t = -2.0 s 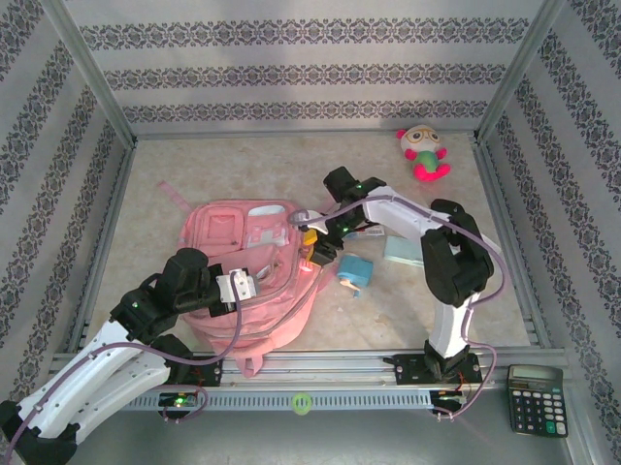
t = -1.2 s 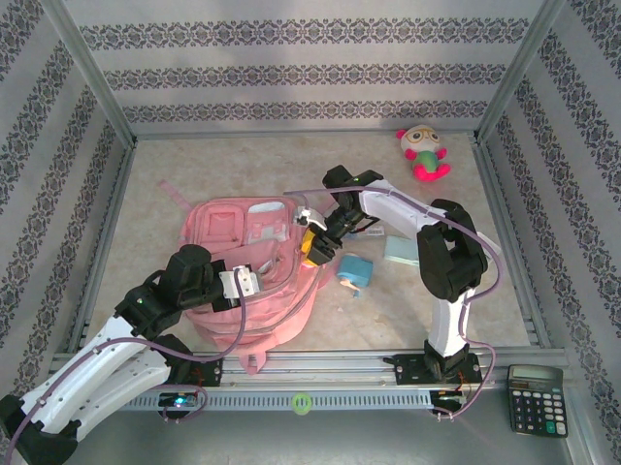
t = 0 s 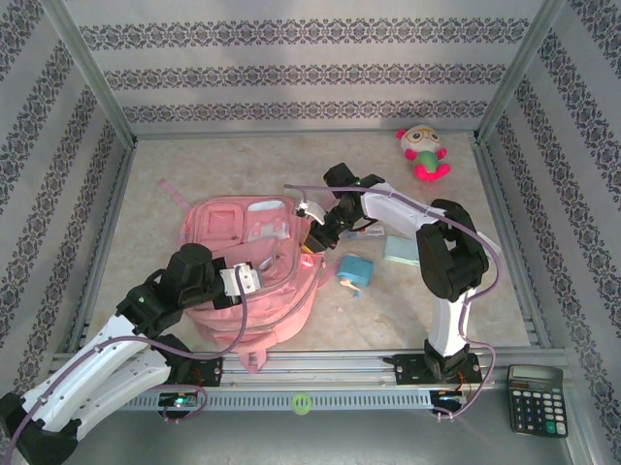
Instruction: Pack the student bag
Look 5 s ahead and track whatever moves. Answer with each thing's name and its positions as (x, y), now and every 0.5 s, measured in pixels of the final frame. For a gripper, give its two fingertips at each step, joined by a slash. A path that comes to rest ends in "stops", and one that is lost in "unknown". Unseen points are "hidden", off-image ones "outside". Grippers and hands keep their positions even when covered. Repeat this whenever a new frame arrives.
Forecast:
pink backpack: (252, 272) (247, 261) (250, 270) stops
robot's right gripper: (305, 248)/(305, 246) (309, 249)/(311, 241) (307, 260)/(306, 245) (304, 260)/(303, 251) (302, 256)/(302, 251) (302, 246)/(302, 246) (307, 253)/(310, 243) (300, 251)/(304, 238) (295, 250)/(297, 242) (297, 259)/(297, 250) (294, 255)/(297, 246)

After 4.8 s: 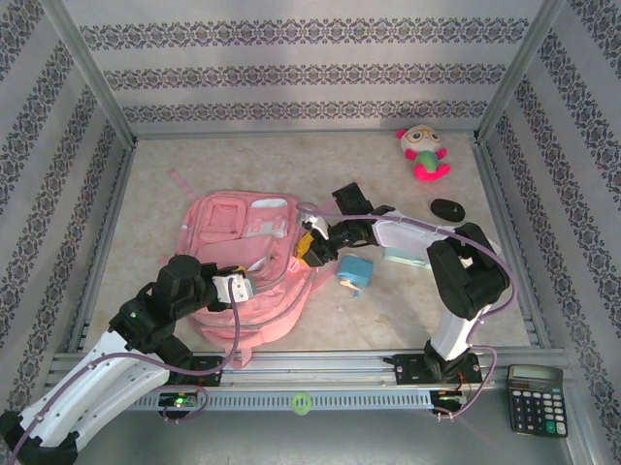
pink backpack: (247, 267) (247, 265) (247, 263) (247, 257) (249, 245) (253, 238) (258, 238) (262, 243) (263, 240) (272, 230) (277, 227)
robot's left gripper: (246, 273)/(246, 273) (246, 273)/(246, 273) (246, 271)/(246, 272) (248, 261)/(248, 261) (259, 244)/(259, 244) (273, 233)/(273, 234) (281, 237)/(282, 237) (280, 247)/(280, 247) (262, 245)/(262, 245) (256, 221)/(263, 233) (231, 242)/(248, 251)
robot's right gripper: (297, 261)/(298, 252) (293, 248)/(296, 241) (297, 244)/(297, 243) (298, 242)/(298, 242) (294, 254)/(294, 254) (290, 255)/(290, 255) (288, 256)/(301, 259) (294, 245)/(303, 250) (274, 241)/(274, 241) (275, 236)/(275, 236) (268, 233)/(268, 233)

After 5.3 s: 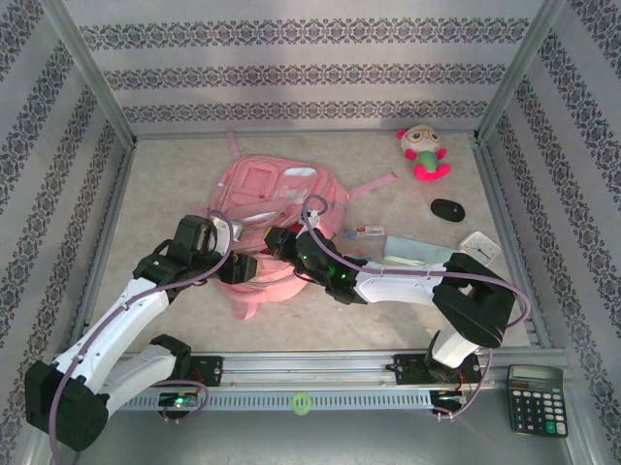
pink backpack: (277, 227) (277, 226) (278, 226) (281, 230) (279, 231) (279, 233) (282, 237) (284, 241) (286, 244) stops
blue crank pencil sharpener: hidden hidden (355, 273) (355, 273) (355, 273) (357, 273) (362, 274) (367, 274) stops
robot's left gripper: (241, 261)/(256, 266) (253, 259)/(253, 259) (229, 254)/(229, 254) (218, 240)/(218, 240) (217, 236)/(218, 236) (226, 242)/(226, 242) (234, 243)/(234, 243) (226, 236)/(226, 236) (224, 224)/(224, 224) (209, 204)/(230, 217) (244, 206)/(253, 222)
robot's right gripper: (267, 233)/(267, 233) (265, 231)/(266, 231) (275, 221)/(275, 222) (307, 208)/(307, 208) (320, 206)/(329, 215) (301, 232)/(319, 213) (266, 247)/(273, 224) (277, 231)/(277, 231) (285, 225)/(285, 224) (277, 214)/(277, 213) (270, 223)/(270, 222)

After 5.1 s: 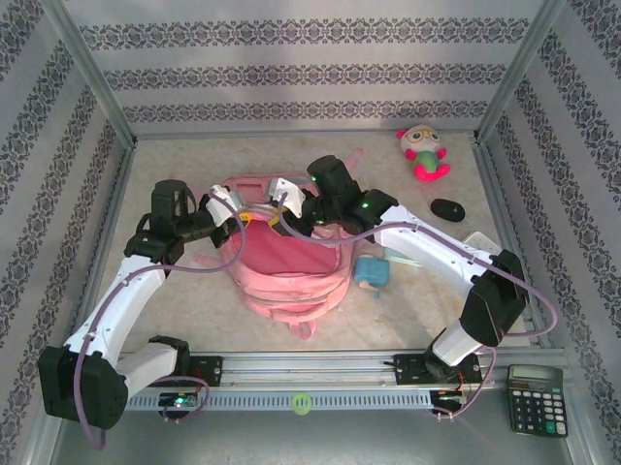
pink backpack: (286, 246) (285, 247) (279, 245) (272, 237) (271, 239) stops
blue crank pencil sharpener: (372, 274) (372, 274) (372, 274) (372, 274) (372, 274) (372, 274) (372, 274) (372, 274) (372, 274) (333, 251) (295, 243)
robot's left gripper: (248, 209)/(251, 215) (243, 212)/(244, 213) (228, 196)/(233, 203) (225, 188)/(241, 222) (259, 207)/(262, 218) (254, 211)/(256, 214) (254, 211)/(256, 214) stops
robot's right gripper: (269, 225)/(271, 218) (303, 223)/(310, 206) (291, 223)/(292, 221) (283, 219)/(284, 217) (283, 220)/(284, 217) (344, 209)/(366, 204) (368, 268)/(402, 272) (359, 267)/(393, 270) (356, 269)/(386, 272) (341, 250)/(369, 251) (282, 229)/(308, 237)

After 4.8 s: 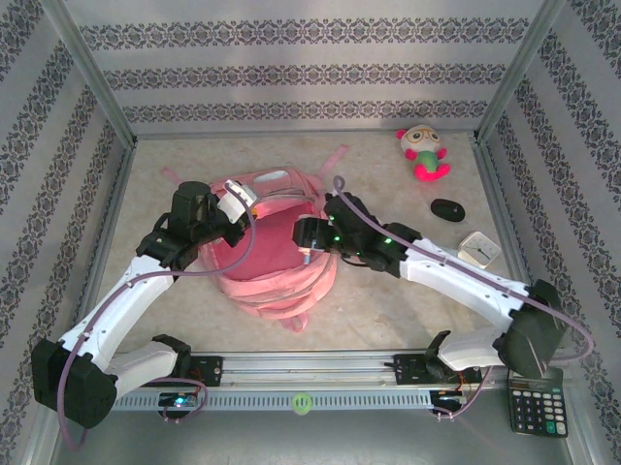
blue crank pencil sharpener: (310, 236) (273, 252) (268, 246) (265, 234) (264, 218) stops
robot's right gripper: (299, 231)/(325, 235) (272, 224)/(300, 236) (268, 258)/(283, 264) (263, 255)/(270, 259) (255, 208)/(260, 211) (271, 231)/(287, 239) (361, 225)/(384, 239) (432, 232)/(440, 265) (427, 229)/(428, 262) (425, 228)/(423, 259) (424, 226)/(422, 258)

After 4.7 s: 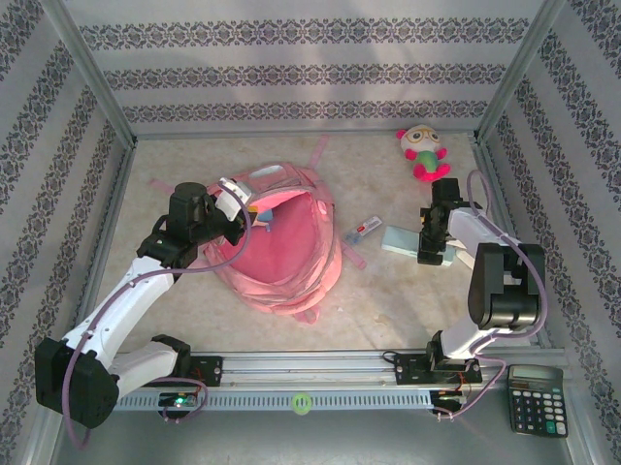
pale mint pencil case: (418, 246) (418, 248) (417, 250) (418, 252) (387, 239) (349, 222) (311, 238) (284, 242) (272, 243) stops
robot's right gripper: (424, 226)/(422, 257) (423, 231)/(422, 264) (415, 234)/(415, 266) (412, 242)/(412, 264) (395, 213)/(401, 232) (341, 209)/(357, 206) (312, 254)/(312, 233) (289, 246)/(280, 229) (282, 250)/(269, 231) (288, 253)/(278, 231) (287, 254)/(286, 246)

